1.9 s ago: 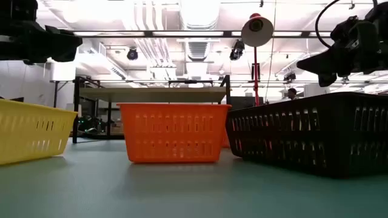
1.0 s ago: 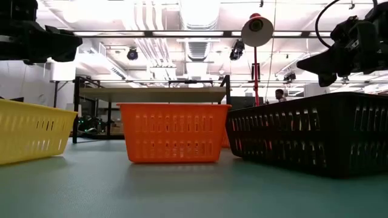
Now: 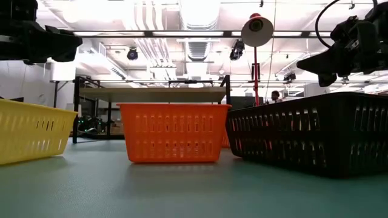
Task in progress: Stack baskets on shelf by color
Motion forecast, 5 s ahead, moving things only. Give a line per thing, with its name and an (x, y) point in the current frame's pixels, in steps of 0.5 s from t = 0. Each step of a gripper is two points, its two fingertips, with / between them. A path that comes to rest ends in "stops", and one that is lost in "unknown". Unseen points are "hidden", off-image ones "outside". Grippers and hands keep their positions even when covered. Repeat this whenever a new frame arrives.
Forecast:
robot's left gripper: (79, 45)/(79, 45) (79, 45)/(79, 45) (79, 45)/(79, 45) outside outside outside outside outside outside outside outside
robot's right gripper: (296, 76)/(296, 77) (296, 76)/(296, 76) (296, 76)/(296, 76) (294, 71)/(293, 71) (291, 57)/(291, 57) (301, 17)/(301, 17) (301, 2)/(301, 2) (298, 6)/(298, 6) (295, 11)/(295, 11) stops

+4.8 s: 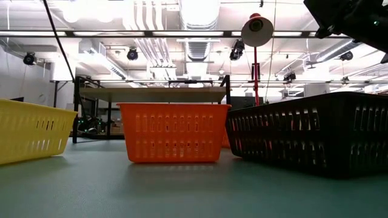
yellow plastic basket: (27, 131) (27, 131) (26, 131) (26, 109) (10, 101) hidden hidden (12, 116) (27, 131) stops
robot's left gripper: outside outside outside outside outside outside outside outside outside outside (10, 61)/(15, 33)
robot's right gripper: (294, 13)/(294, 13) (294, 13)/(294, 13) (294, 13)/(294, 13) (294, 13)/(294, 13) (294, 13)/(294, 13) (292, 16)/(292, 16) (293, 16)/(293, 16) (292, 16)/(292, 16) (290, 22)/(290, 22) (292, 20)/(292, 20) (295, 11)/(295, 11)

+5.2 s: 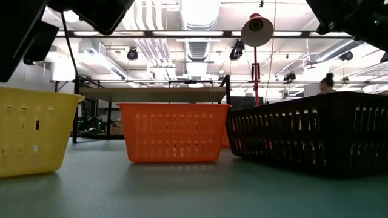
yellow plastic basket: (27, 131) (27, 131) (25, 129) (30, 101) (88, 30) (135, 50) (113, 76) (115, 78) stops
robot's left gripper: outside/(3, 46) outside (8, 126)/(8, 109) outside outside (130, 48)/(130, 48) (109, 74)/(109, 74) (110, 77)/(110, 77) (113, 76)/(109, 76) (127, 54)/(125, 53) (160, 15)/(154, 12)
robot's right gripper: (295, 10)/(295, 10) (295, 10)/(295, 10) (295, 11)/(295, 11) (294, 13)/(294, 13) (293, 14)/(293, 14) (293, 14)/(293, 14) (292, 16)/(292, 16) (292, 17)/(292, 17) (292, 18)/(292, 18) (292, 19)/(292, 19) (289, 26)/(289, 26)

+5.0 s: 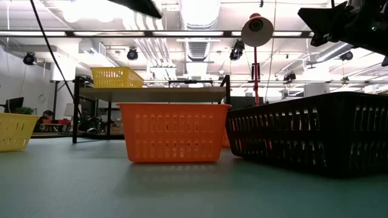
orange plastic basket: (253, 130) (253, 130) (253, 130) (253, 130) (253, 130) (253, 130) (253, 130) (257, 130) (263, 124) (271, 79) (218, 40)
robot's left gripper: (160, 15)/(154, 12) (162, 23)/(159, 27) outside outside outside outside outside outside outside outside outside
robot's right gripper: (289, 26)/(289, 26) (284, 31)/(284, 31) outside outside (240, 37)/(240, 37) (268, 83)/(264, 85) (279, 110)/(269, 111) (277, 126)/(270, 125) (272, 117)/(272, 117) (273, 55)/(273, 56) outside

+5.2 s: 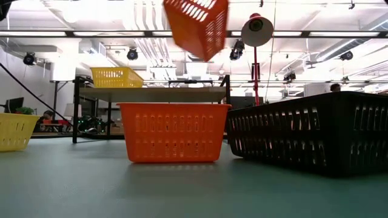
orange plastic basket: (196, 24) (180, 52) (172, 66) (169, 77) (166, 77) (164, 77) (161, 77) (159, 77) stops
robot's right gripper: outside (172, 44)/(172, 44) (167, 58)/(167, 58) (163, 65)/(165, 65) (170, 43)/(173, 44) (191, 71)/(191, 71) (183, 69)/(183, 69) (180, 71)/(180, 71) (184, 62)/(184, 62) (211, 50)/(211, 50) (219, 49)/(219, 49)

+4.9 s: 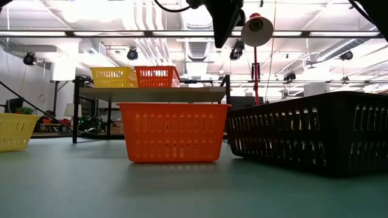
black plastic basket: hidden hidden hidden hidden hidden hidden hidden hidden (296, 48) (264, 50) (225, 51)
robot's right gripper: (218, 49)/(218, 49) (247, 57)/(247, 57) (328, 69)/(328, 70) (373, 90)/(365, 93) outside/(378, 113) outside/(383, 125) (382, 129)/(381, 129) (348, 90)/(348, 90) (282, 39)/(282, 39) outside (194, 21)/(194, 21)

